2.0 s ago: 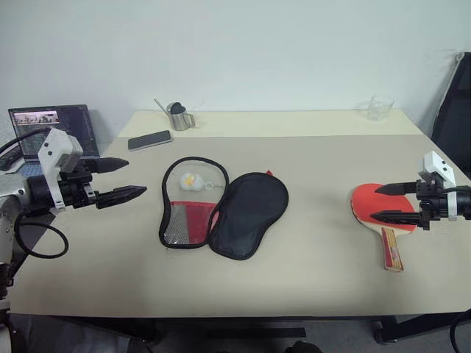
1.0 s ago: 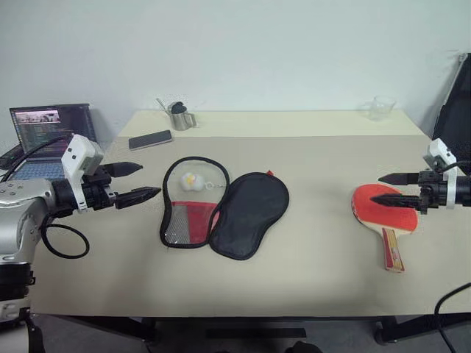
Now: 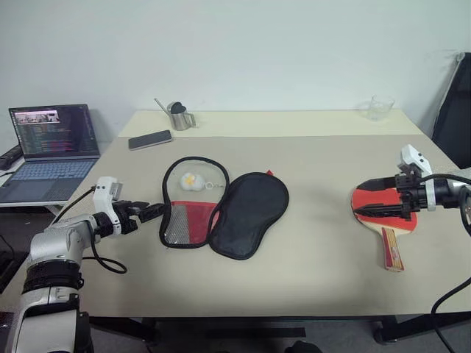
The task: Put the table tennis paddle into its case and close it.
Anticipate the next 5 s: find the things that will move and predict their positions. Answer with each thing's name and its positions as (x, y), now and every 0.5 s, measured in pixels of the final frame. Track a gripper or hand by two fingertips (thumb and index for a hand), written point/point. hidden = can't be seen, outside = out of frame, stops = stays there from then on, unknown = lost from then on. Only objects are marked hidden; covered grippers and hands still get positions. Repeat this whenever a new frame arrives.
red and black paddle case: (222, 208) (227, 207) (236, 206) (256, 185) (266, 188) (265, 190) (269, 190) (264, 190) (262, 190) (258, 192) (255, 192)
red table tennis paddle: (384, 219) (389, 221) (392, 222) (393, 223) (392, 223) (392, 223) (397, 226) (392, 223) (389, 222) (383, 221) (347, 190)
white plush zipper charm: (192, 182) (197, 181) (199, 181) (219, 176) (228, 174) (227, 175) (233, 175) (227, 176) (225, 176) (222, 178) (218, 178)
left gripper: (149, 204)/(169, 207) (177, 211)/(195, 209) (196, 213)/(202, 209) (222, 192)/(227, 189) (233, 196)/(238, 193) (225, 195)/(242, 194) (190, 185)/(208, 204) (226, 180)/(237, 204) (224, 174)/(236, 196) (224, 171)/(238, 193) (204, 172)/(219, 194)
right gripper: (356, 188)/(352, 211) (355, 186)/(351, 210) (356, 188)/(352, 213) (355, 188)/(352, 213) (353, 190)/(350, 214) (353, 190)/(350, 214) (384, 188)/(367, 206) (412, 187)/(396, 220) (401, 235)/(373, 242) (388, 232)/(374, 232) (355, 206)/(343, 206)

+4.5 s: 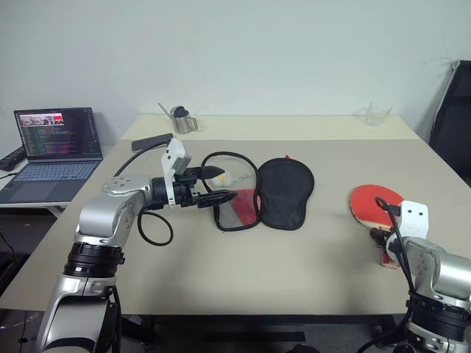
red and black paddle case: (258, 192) (255, 192) (251, 191) (248, 191) (244, 191) (244, 191) (245, 191) (245, 191) (246, 191) (248, 191) (252, 190)
red table tennis paddle: (383, 221) (347, 190) (312, 159) (287, 163) (275, 169) (275, 173) (274, 178) (274, 181) (274, 183) (277, 183) (281, 183)
white plush zipper charm: (222, 178) (218, 178) (215, 179) (212, 179) (208, 179) (208, 178) (208, 178) (208, 178) (208, 178) (211, 178) (215, 177)
left gripper: (224, 171)/(238, 193) (204, 172)/(219, 194) (184, 174)/(201, 195) (186, 176)/(203, 198) (187, 179)/(205, 201) (188, 181)/(205, 202) (188, 182)/(205, 204) (189, 182)/(205, 204) (189, 182)/(206, 204) (179, 182)/(198, 199) (185, 198)/(198, 207)
right gripper: (388, 232)/(374, 232) (355, 206)/(343, 206) (323, 179)/(311, 179) (299, 181)/(287, 182) (286, 186)/(274, 186) (286, 190)/(274, 190) (285, 194)/(273, 195) (286, 196)/(272, 197) (289, 193)/(267, 195) (302, 187)/(282, 198) (311, 187)/(300, 208)

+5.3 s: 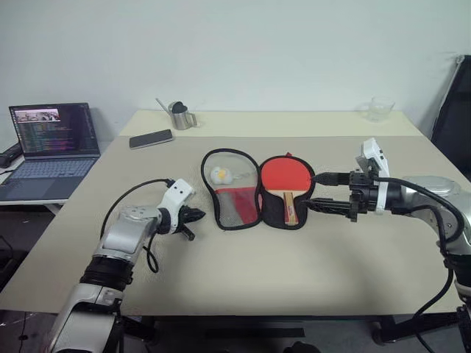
red and black paddle case: (259, 190) (285, 182) (283, 187) (280, 189) (278, 189) (273, 189) (269, 189) (270, 190) (285, 222) (284, 248) (284, 253)
red table tennis paddle: (287, 183) (291, 183) (286, 183) (282, 182) (280, 182) (275, 182) (271, 183) (271, 184) (286, 214) (284, 237) (284, 241)
white plush zipper charm: (222, 176) hidden (219, 176) (217, 176) (215, 176) (210, 178) (206, 179) (208, 179) (228, 179) (247, 194) (253, 196)
left gripper: (200, 213)/(205, 213) (271, 169)/(276, 170) (237, 159)/(242, 161) (205, 175)/(215, 190) (184, 193)/(199, 215) (178, 196)/(194, 219) (177, 195)/(194, 219) (178, 194)/(195, 219) (182, 188)/(197, 214) (188, 186)/(201, 213) (187, 183)/(200, 209)
right gripper: (311, 179)/(302, 202) (317, 174)/(306, 199) (311, 171)/(306, 180) (307, 180)/(315, 188) (296, 193)/(309, 204) (279, 196)/(291, 208) (275, 197)/(282, 207) (276, 201)/(279, 207) (298, 236)/(300, 242) (298, 268)/(300, 273) (335, 257)/(327, 269)

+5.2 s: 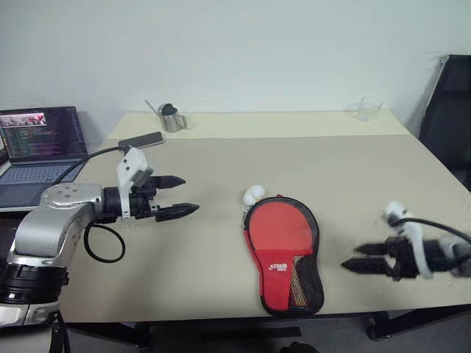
red table tennis paddle: (284, 241) (290, 243) (284, 242) (284, 243) (284, 243) (283, 243) (283, 243) (286, 244) (290, 245) stops
white plush zipper charm: (254, 196) (261, 195) (256, 196) (255, 194) (255, 191) (250, 179) hidden hidden hidden hidden hidden
white VR controller: hidden hidden hidden hidden hidden hidden (68, 152) (90, 169) (101, 195) (93, 216) hidden
left gripper: (185, 181)/(199, 207) (207, 166)/(224, 185) (240, 179)/(257, 196) (242, 187)/(255, 199) (250, 190)/(258, 197) (251, 180)/(255, 184) (266, 177)/(269, 181) (278, 182)/(281, 186) (290, 189)/(292, 194) (295, 183)/(297, 201) (285, 176)/(290, 194)
right gripper: (353, 249)/(341, 265) (278, 204)/(259, 222) (274, 208)/(254, 226) (273, 210)/(254, 228) (273, 213)/(254, 230) (273, 217)/(254, 234) (276, 228)/(256, 247) (279, 236)/(258, 254) (281, 241)/(260, 258) (285, 238)/(263, 256) (313, 213)/(294, 230)
human hand on the left: outside outside outside outside outside outside (71, 168)/(77, 129) (89, 186)/(106, 147) (96, 213)/(130, 174) (84, 235)/(130, 195) outside

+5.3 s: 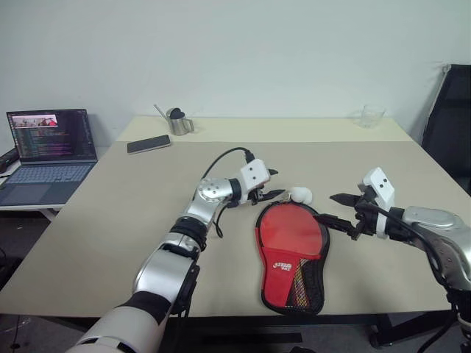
red and black paddle case: (293, 256) (290, 256) (289, 256) (288, 256) (288, 256) (289, 256) (292, 256) (296, 257) (301, 258) (303, 258) (304, 259)
red table tennis paddle: (294, 245) (291, 245) (290, 245) (289, 245) (289, 245) (290, 245) (293, 245) (297, 245) (302, 247) stops
white plush zipper charm: (300, 196) (297, 195) (295, 195) (294, 194) (294, 193) (294, 192) (311, 191) (333, 195) (358, 206) (370, 219) (374, 236)
left gripper: (278, 172)/(286, 190) (278, 184)/(288, 203) (284, 198)/(297, 218) (290, 212)/(305, 232) (290, 213)/(308, 233) (291, 214)/(308, 235) (295, 216)/(313, 237) (302, 219)/(320, 241) (311, 222)/(329, 246) (313, 222)/(331, 245) (305, 220)/(322, 241)
right gripper: (330, 197)/(313, 215) (328, 191)/(308, 203) (317, 185)/(296, 191) (306, 179)/(284, 179) (300, 187)/(278, 190) (291, 188)/(283, 192) (305, 186)/(296, 190) (325, 189)/(316, 193) (350, 201)/(339, 205) (363, 214)/(352, 221) (369, 231)/(359, 239)

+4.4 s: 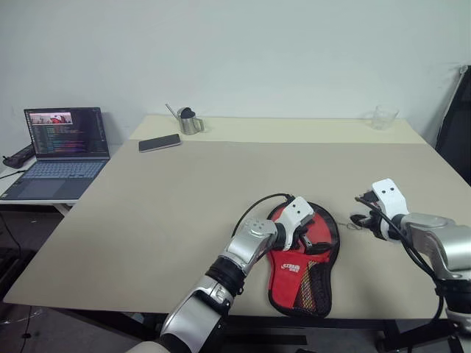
red and black paddle case: (302, 258) (304, 259) (306, 260) (307, 264) (308, 267) (304, 266) (301, 265) (298, 264) (298, 263) (297, 263) (292, 254)
red table tennis paddle: (304, 247) (305, 248) (307, 249) (309, 253) (311, 256) (307, 255) (304, 254) (300, 253) (300, 252) (299, 252) (293, 243)
white plush zipper charm: (369, 216) (374, 232) (377, 249) (368, 266) (360, 282) (355, 287) (354, 289) (352, 288) (351, 288) (349, 286) (343, 280)
left gripper: (314, 222)/(333, 246) (307, 220)/(324, 241) (304, 219)/(320, 240) (306, 220)/(322, 241) (308, 221)/(324, 241) (303, 218)/(318, 239) (298, 213)/(313, 236) (282, 199)/(293, 226) (254, 199)/(259, 229) (244, 198)/(250, 227) (241, 197)/(248, 225)
right gripper: (361, 211)/(350, 218) (367, 228)/(357, 235) (371, 245)/(361, 254) (363, 261)/(354, 272) (355, 277)/(346, 291) (354, 268)/(345, 288) (358, 253)/(350, 280) (360, 216)/(346, 235) (346, 222)/(330, 228) (333, 222)/(326, 226) (315, 207)/(316, 215)

